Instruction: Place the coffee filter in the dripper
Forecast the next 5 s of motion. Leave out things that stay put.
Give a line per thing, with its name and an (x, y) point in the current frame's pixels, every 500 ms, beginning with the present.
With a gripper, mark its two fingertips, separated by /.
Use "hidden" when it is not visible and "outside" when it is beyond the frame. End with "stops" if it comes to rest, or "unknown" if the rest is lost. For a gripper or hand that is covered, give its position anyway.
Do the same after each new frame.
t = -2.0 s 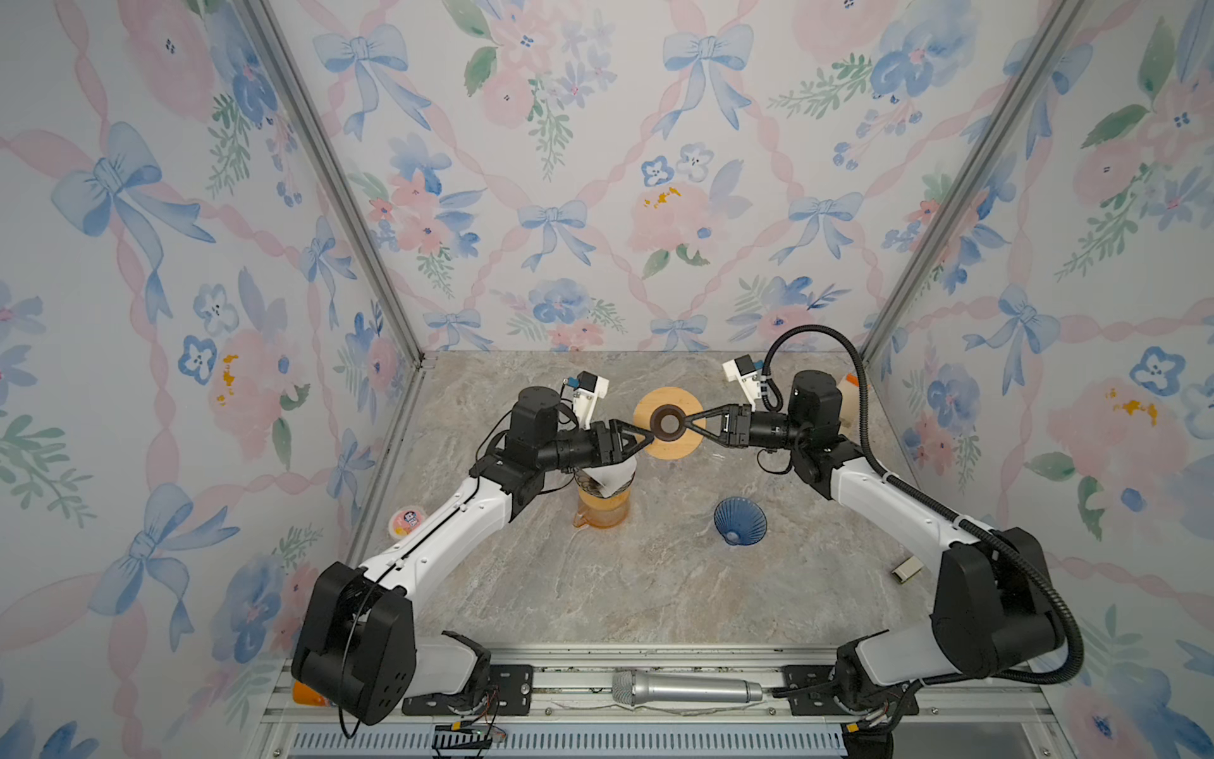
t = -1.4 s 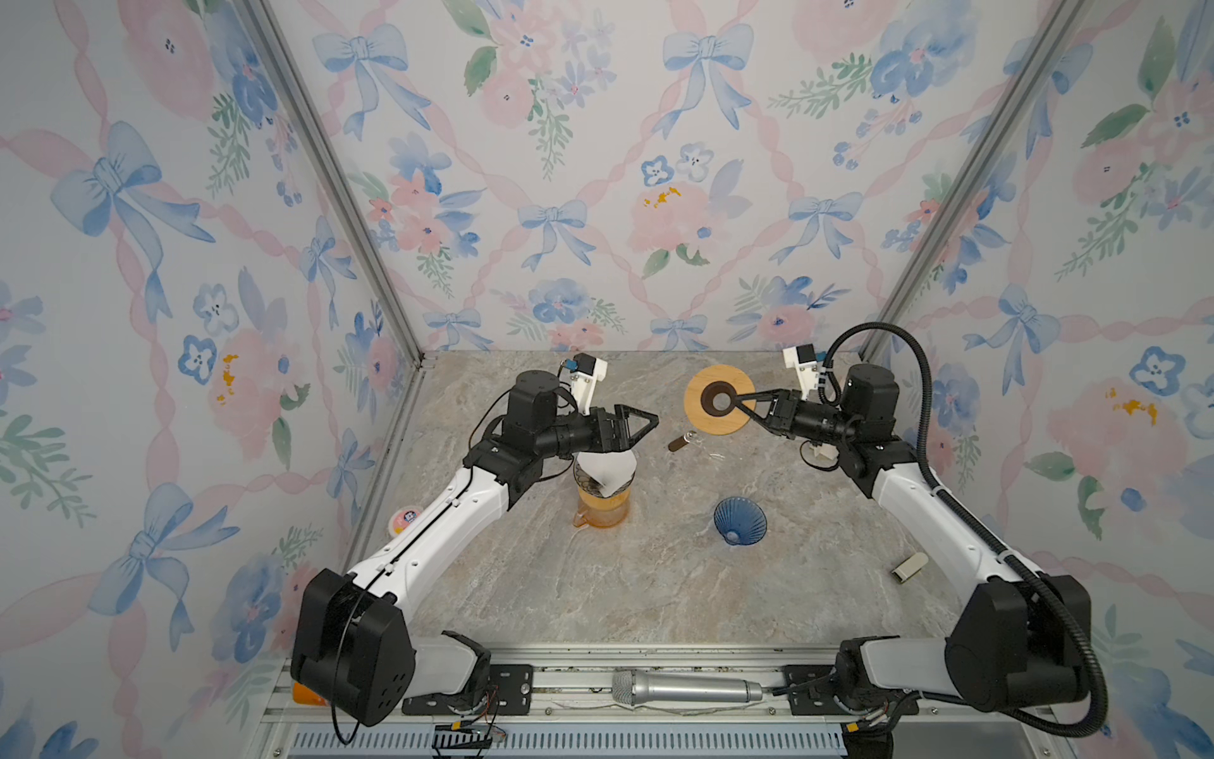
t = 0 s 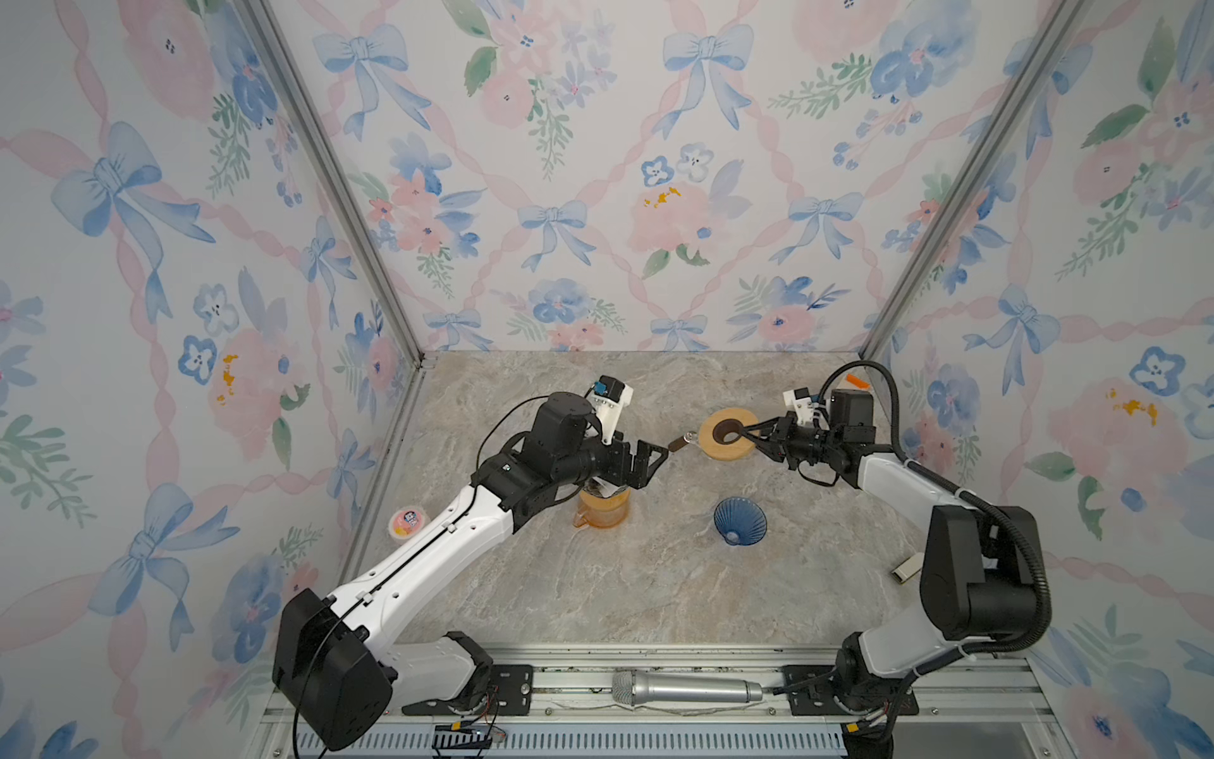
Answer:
robot's left gripper: (624, 438)/(666, 453) (623, 438)/(665, 454) (623, 441)/(665, 456) (622, 439)/(664, 455) (620, 438)/(662, 453) (617, 422)/(661, 443) (614, 444)/(657, 467) stops
robot's right gripper: (742, 432)/(743, 435) (740, 433)/(743, 440) (740, 438)/(747, 450) (739, 448)/(752, 460) (749, 448)/(772, 459) (758, 458)/(788, 464) (761, 500)/(792, 507) (762, 516)/(792, 525) (753, 521)/(777, 528) (751, 522)/(761, 524) (750, 524)/(757, 526)

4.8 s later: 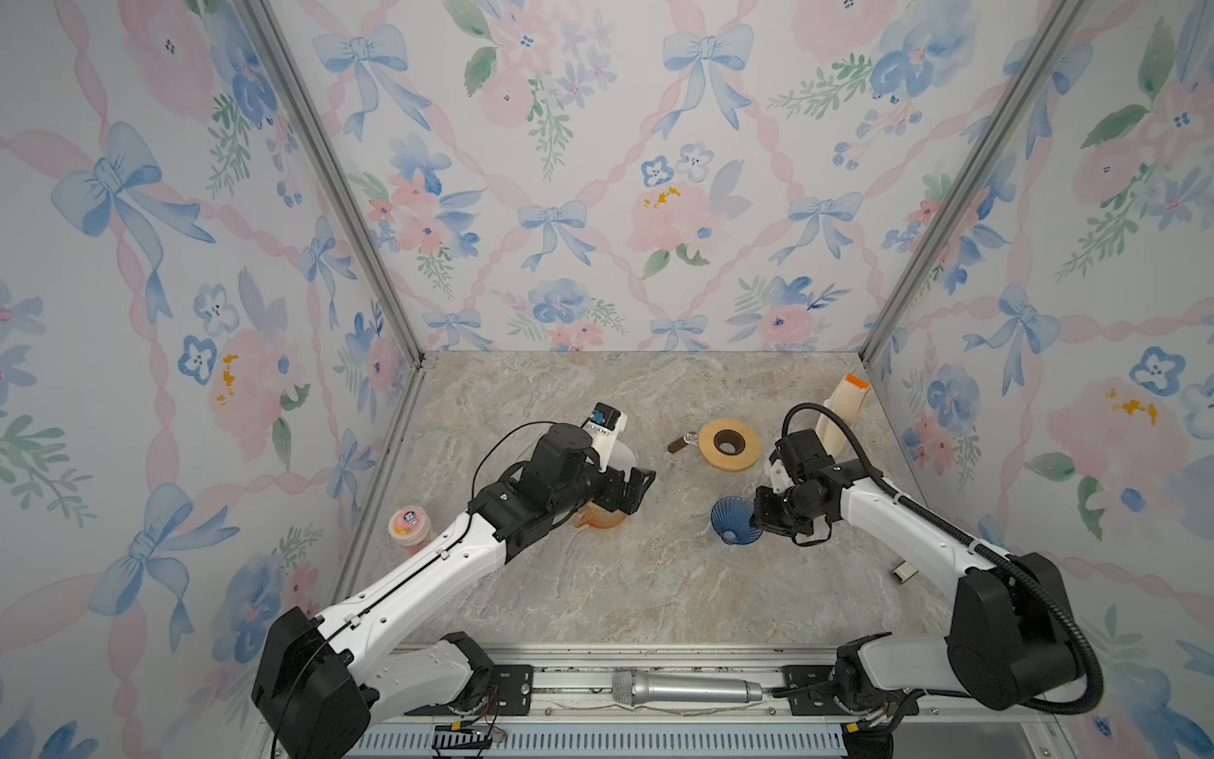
blue ribbed dripper cone: (736, 520) (734, 518) (743, 486) (751, 454) (745, 431) (739, 429) (734, 433) (736, 446) stops
robot's left gripper: (609, 454)/(653, 475) (612, 452)/(656, 472) (615, 442)/(660, 463) (626, 411)/(671, 432) (626, 406)/(670, 425) (620, 403)/(664, 421) (625, 408)/(667, 426) (649, 402)/(687, 418) (679, 416)/(707, 426) (700, 427)/(719, 431) (708, 431)/(720, 433)
robot's right gripper: (750, 523)/(758, 526) (751, 524)/(753, 524) (760, 515)/(762, 515) (771, 455)/(772, 456) (763, 433)/(764, 433) (758, 433)/(759, 433) (752, 437)/(753, 437) (753, 449)/(755, 450) stops

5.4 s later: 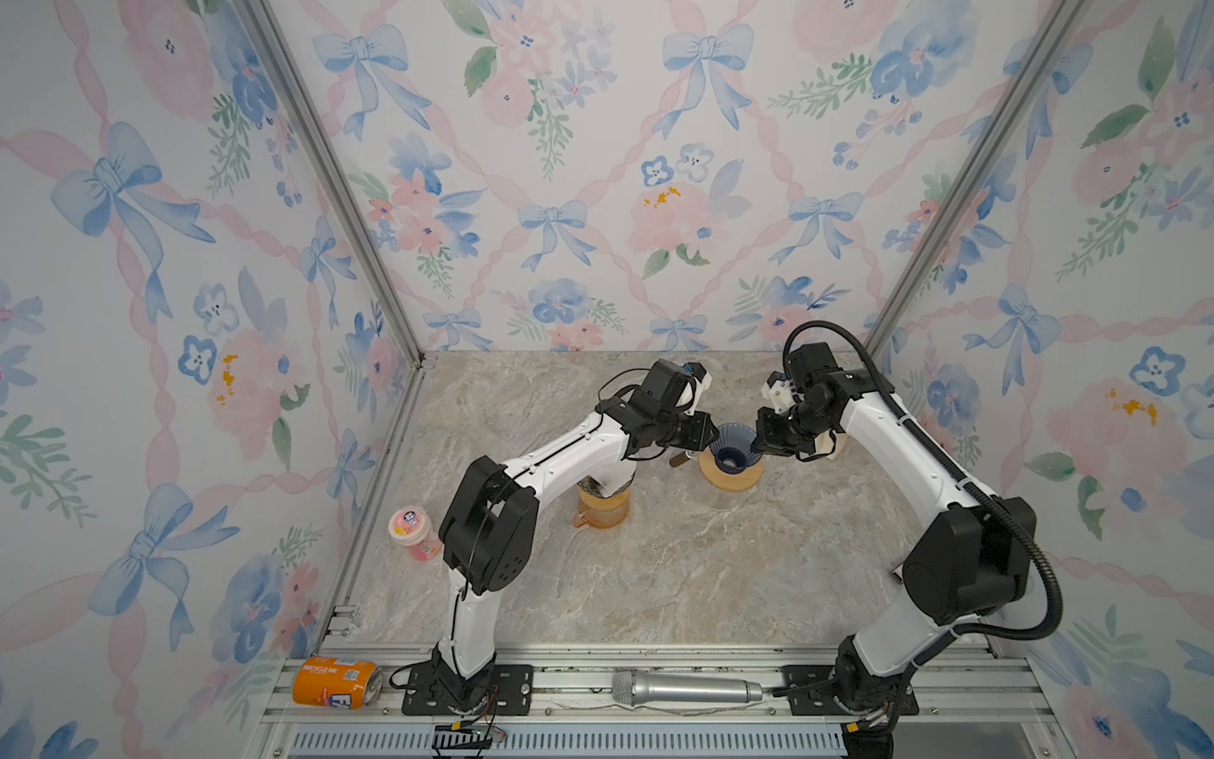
robot's left gripper: (710, 434)/(718, 435) (715, 435)/(719, 436) (716, 435)/(717, 435) (716, 435)/(717, 435) (716, 433)/(719, 434) (711, 427)/(731, 430) (708, 410)/(745, 417) (709, 413)/(750, 429) (692, 432)/(735, 451) (686, 431)/(729, 449) (681, 431)/(725, 448)
robot's right gripper: (752, 450)/(753, 450) (752, 450)/(753, 450) (751, 452)/(753, 453) (751, 453)/(752, 454) (747, 453)/(756, 455) (752, 442)/(770, 446) (807, 424)/(831, 430) (830, 434)/(853, 440) (827, 434)/(844, 439) (827, 427)/(842, 432) (825, 418)/(839, 422)

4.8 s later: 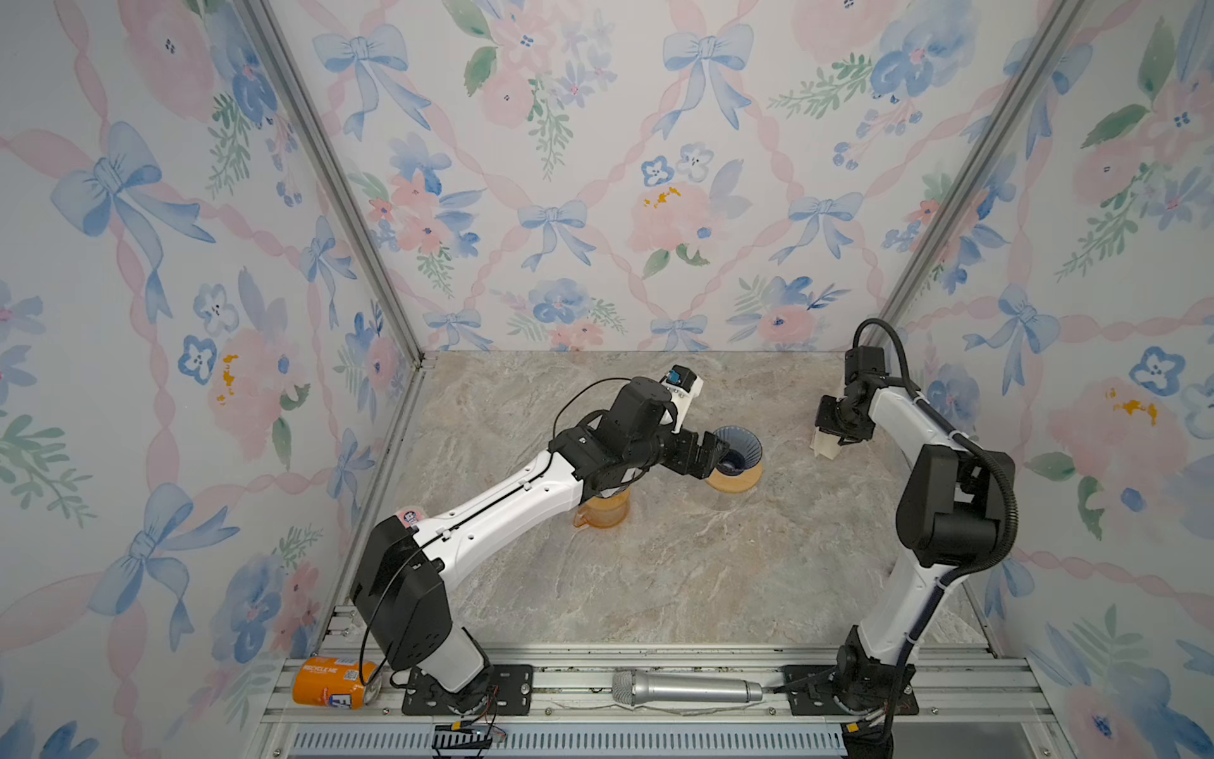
white paper coffee filter: hidden hidden hidden hidden (827, 416) (799, 411) (766, 433) (751, 440) (740, 442) stops
robot's right gripper: (825, 426)/(839, 430) (828, 421)/(841, 424) (833, 419)/(835, 419) (844, 413)/(845, 413) (839, 408)/(840, 408) (815, 398)/(816, 399) (770, 427)/(771, 427) (760, 433)/(761, 434) (750, 434)/(751, 434) stops

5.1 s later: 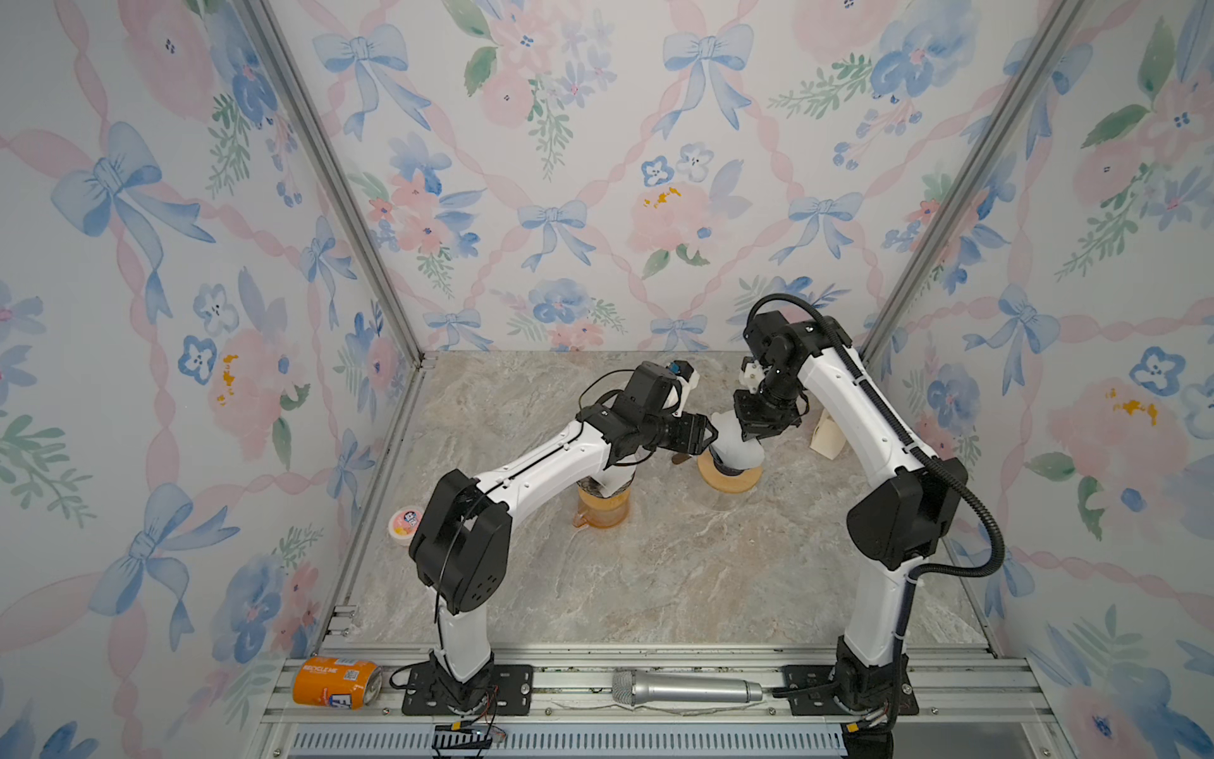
robot's left gripper: (691, 429)/(717, 435) (692, 432)/(716, 436) (694, 433)/(717, 438) (693, 436)/(716, 440) (689, 436)/(713, 440) (687, 435)/(714, 439) (676, 411)/(709, 417) (618, 389)/(667, 401) (511, 422)/(564, 421) (470, 469)/(522, 462) (456, 481)/(507, 472)
robot's right gripper: (743, 438)/(749, 439) (750, 438)/(765, 438) (751, 445)/(766, 445) (751, 447)/(766, 447) (750, 451)/(764, 452) (748, 447)/(764, 448) (751, 422)/(780, 424) (786, 406)/(835, 416) (823, 430)/(872, 446) (831, 455)/(881, 472) (820, 461)/(868, 477)

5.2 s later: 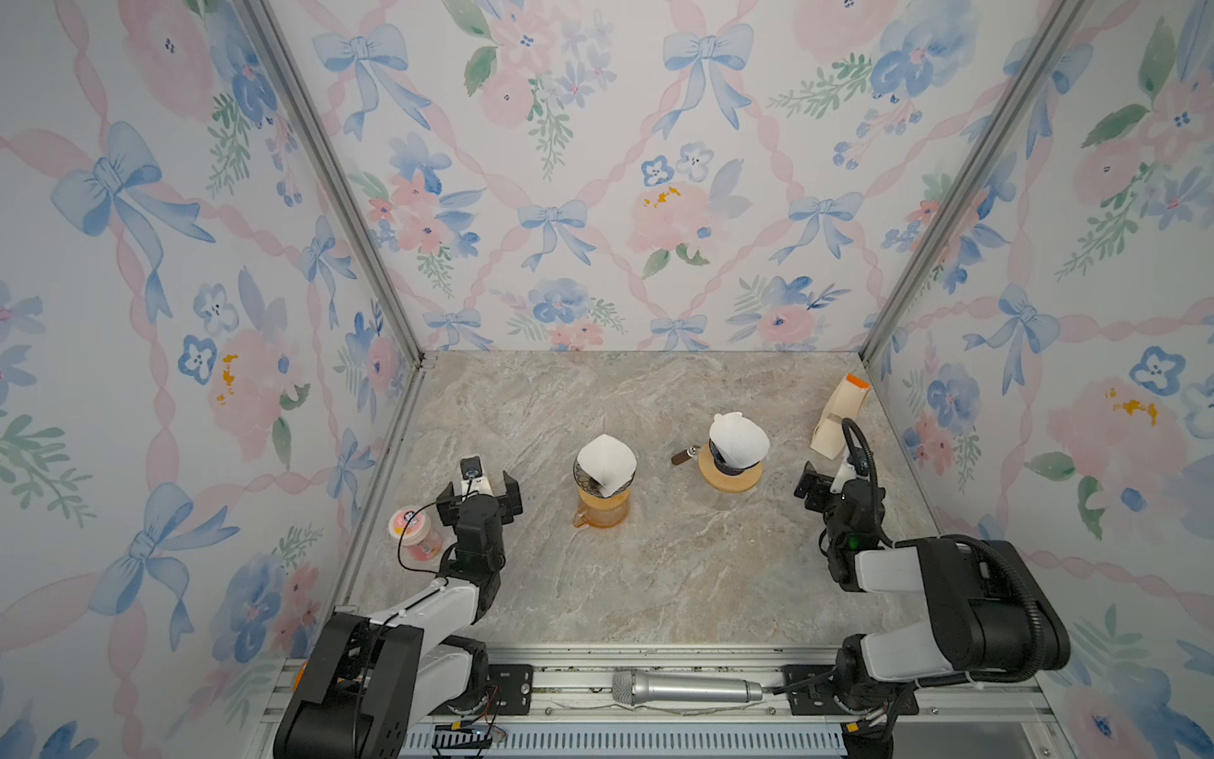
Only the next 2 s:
robot's left gripper: (454, 484)/(504, 474) (464, 466)/(513, 461) stops
robot's right gripper: (807, 465)/(853, 477) (785, 447)/(830, 450) stops

